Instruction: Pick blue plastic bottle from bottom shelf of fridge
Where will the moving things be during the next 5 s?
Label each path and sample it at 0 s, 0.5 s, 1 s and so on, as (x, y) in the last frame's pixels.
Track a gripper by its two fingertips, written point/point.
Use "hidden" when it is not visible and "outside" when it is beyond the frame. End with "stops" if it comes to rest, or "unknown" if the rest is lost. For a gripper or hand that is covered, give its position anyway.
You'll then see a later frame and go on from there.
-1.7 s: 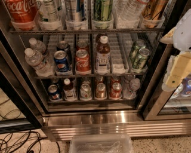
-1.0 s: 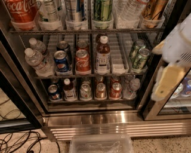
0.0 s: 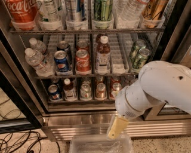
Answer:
robot gripper: (112, 93)/(110, 139) (109, 96)/(105, 142) (99, 103)/(93, 148) (92, 104)/(83, 144) (87, 103)/(74, 139) (84, 102)/(71, 138) (79, 107)/(64, 143) (73, 115)/(57, 151) (74, 111)/(55, 144) (81, 103)/(57, 131) (89, 100)/(60, 120)

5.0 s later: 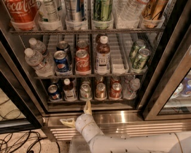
robot gripper: (89, 100)/(60, 120) (88, 100)/(60, 120) (87, 99)/(58, 118) (85, 98)/(56, 115) (81, 96)/(57, 108) (79, 95)/(58, 105) (79, 94)/(58, 103) (79, 93)/(59, 101) (78, 92)/(61, 99) (77, 90)/(61, 96) (77, 88)/(61, 94)

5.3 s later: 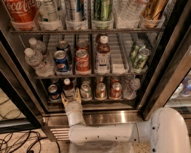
white-capped plastic tea bottle: (71, 79) (71, 79) (71, 79) (71, 79) (71, 79) (71, 79) (71, 79) (71, 80) (70, 83) (70, 88) (70, 89)

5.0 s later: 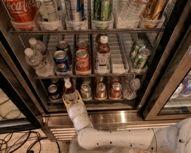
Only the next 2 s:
white-capped plastic tea bottle: (70, 92) (72, 95) (74, 97) (77, 99) (80, 100)
robot gripper: (77, 91)/(63, 96) (79, 93)/(64, 99) (81, 96)/(66, 102) (84, 99)/(69, 104) (87, 102)/(71, 106)

